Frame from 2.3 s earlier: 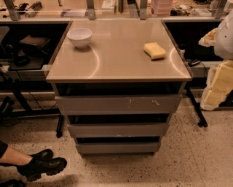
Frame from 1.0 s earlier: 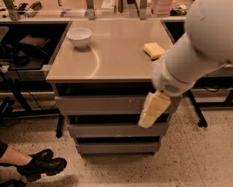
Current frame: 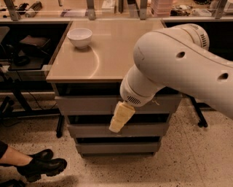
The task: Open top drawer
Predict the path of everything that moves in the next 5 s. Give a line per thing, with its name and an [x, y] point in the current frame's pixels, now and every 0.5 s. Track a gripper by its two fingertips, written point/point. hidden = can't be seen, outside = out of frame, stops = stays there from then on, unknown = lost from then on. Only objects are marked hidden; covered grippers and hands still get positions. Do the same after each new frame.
robot gripper with yellow fingers: [126, 80]/[114, 130] [128, 85]/[117, 132] [131, 91]/[121, 134] [141, 93]/[126, 129] [146, 95]/[129, 128] [146, 98]/[129, 130] [140, 101]/[125, 131] [136, 102]/[123, 131] [136, 101]/[124, 129] [139, 95]/[128, 120] [139, 93]/[129, 117]

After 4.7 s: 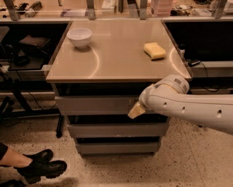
robot gripper with yellow fingers: [140, 93]/[130, 117] [137, 94]/[128, 117] [134, 94]/[125, 116] [133, 95]/[125, 113] [133, 96]/[128, 110] [133, 96]/[128, 110] [134, 96]/[128, 110] [134, 97]/[128, 111] [134, 98]/[128, 112] [134, 99]/[128, 112] [134, 100]/[129, 114]

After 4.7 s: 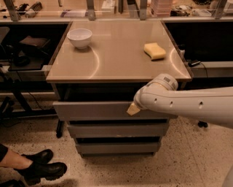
gray top drawer: [119, 103] [119, 104] [119, 104] [119, 105] [119, 106] [119, 108] [119, 108] [119, 109] [119, 110] [119, 111] [120, 113]
robot gripper with yellow fingers: [134, 100]/[129, 113] [134, 101]/[129, 114] [135, 102]/[129, 116] [135, 104]/[129, 118] [136, 106]/[130, 120] [136, 108]/[130, 123] [137, 110]/[131, 125] [137, 111]/[131, 126] [137, 112]/[131, 127] [138, 115]/[132, 130] [140, 118]/[135, 131]

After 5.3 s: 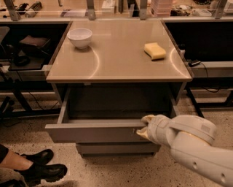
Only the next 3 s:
robot gripper with yellow fingers: [142, 119]/[137, 132] [143, 123]/[138, 135] [144, 126]/[139, 138] [145, 136]/[142, 144] [146, 145]/[144, 151] stops

